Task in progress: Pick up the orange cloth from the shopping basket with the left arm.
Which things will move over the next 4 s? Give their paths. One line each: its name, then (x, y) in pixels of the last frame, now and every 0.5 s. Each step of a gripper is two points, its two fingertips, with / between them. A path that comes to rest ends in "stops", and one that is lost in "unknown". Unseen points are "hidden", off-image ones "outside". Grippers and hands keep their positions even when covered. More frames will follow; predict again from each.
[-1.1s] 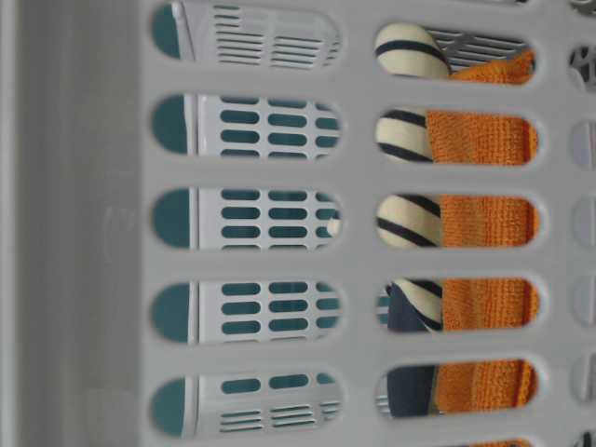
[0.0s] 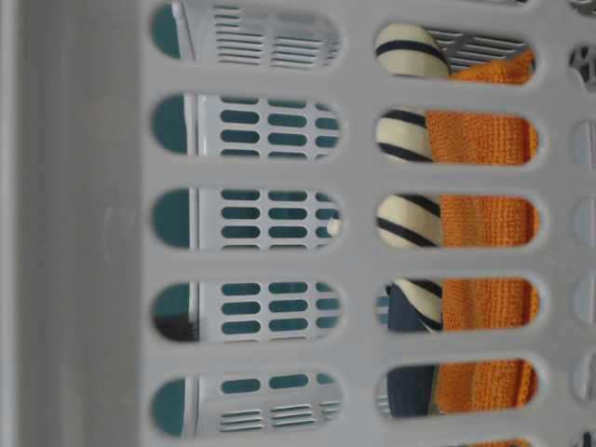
black robot gripper: (198, 325)/(194, 345) (391, 283)/(377, 272) (546, 237)/(530, 261) outside outside outside outside outside outside

